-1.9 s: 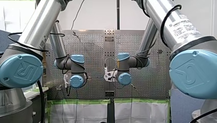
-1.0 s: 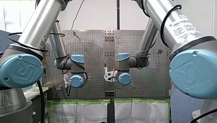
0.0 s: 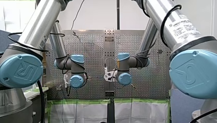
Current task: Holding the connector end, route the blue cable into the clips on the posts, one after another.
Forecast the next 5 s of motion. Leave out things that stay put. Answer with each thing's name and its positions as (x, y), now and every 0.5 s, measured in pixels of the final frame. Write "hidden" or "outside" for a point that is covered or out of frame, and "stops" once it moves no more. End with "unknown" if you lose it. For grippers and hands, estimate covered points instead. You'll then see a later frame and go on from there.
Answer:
blue cable: (77, 93) (77, 93) (77, 93) (77, 93) (77, 93) (77, 93) (77, 93) (76, 94) (76, 95) (77, 93) (78, 88)
robot's left gripper: (85, 75) (85, 75) (85, 75) (85, 75) (85, 75) (85, 75) (85, 75) (85, 75) (85, 77) (86, 77) (85, 69)
robot's right gripper: (116, 73) (116, 73) (116, 73) (116, 73) (116, 73) (116, 73) (116, 73) (116, 73) (117, 82) (118, 81) (114, 66)

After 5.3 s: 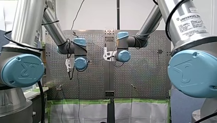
blue cable: (79, 84) (75, 76) (71, 69) (68, 67) (67, 66) (65, 64) (63, 64) stops
robot's left gripper: (85, 60) (82, 49) (77, 37) (73, 40) (71, 36) (70, 31) (69, 31) (68, 32) stops
robot's right gripper: (113, 56) (111, 47) (106, 45) (99, 37) (100, 34) (99, 33) (97, 32) (94, 33) (93, 30) (95, 31) (96, 31)

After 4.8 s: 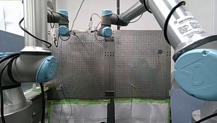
blue cable: (62, 64) (63, 65) (62, 66) (61, 66) (61, 66) (63, 66) (63, 66) (67, 65) (70, 64) (68, 64) (67, 64)
robot's left gripper: (69, 32) (69, 34) (69, 35) (69, 35) (69, 34) (67, 36) (66, 41) (67, 43) (69, 34) (71, 33) (72, 33)
robot's right gripper: (96, 31) (97, 33) (100, 34) (102, 35) (105, 35) (105, 35) (106, 35) (107, 36) stops

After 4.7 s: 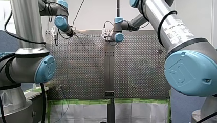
robot's left gripper: (72, 33) (72, 34) (71, 34) (72, 32) (73, 32) (73, 30) (76, 30) (81, 30) (83, 33) stops
robot's right gripper: (108, 36) (108, 37) (108, 40) (107, 39) (108, 36) (108, 36) (108, 36) (106, 35) (103, 34) (99, 33) (97, 31)

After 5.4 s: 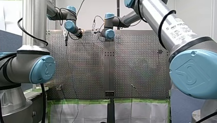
blue cable: (68, 64) (68, 64) (67, 64) (67, 64) (67, 64) (66, 63) (65, 61) (64, 60) (64, 58) (63, 56) (63, 54)
robot's left gripper: (82, 35) (81, 34) (81, 34) (81, 34) (81, 35) (83, 38) (86, 41) (89, 48) (92, 54) (95, 60) (98, 66)
robot's right gripper: (97, 32) (98, 32) (98, 33) (98, 33) (100, 34) (100, 37) (103, 45) (106, 50) (109, 58) (112, 63) (116, 69)

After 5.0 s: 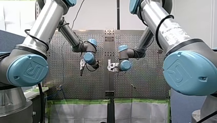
blue cable: (63, 54) (64, 53) (64, 51) (65, 49) (64, 48) (64, 46) (64, 45) (64, 43) (63, 41) (63, 40) (64, 38)
robot's left gripper: (98, 66) (100, 69) (104, 78) (106, 82) (110, 81) (114, 83) (120, 87) (123, 90) (127, 91) (129, 89) (130, 90)
robot's right gripper: (116, 69) (118, 75) (121, 78) (125, 82) (129, 84) (135, 85) (141, 89) (146, 88) (148, 86) (150, 90) (152, 89)

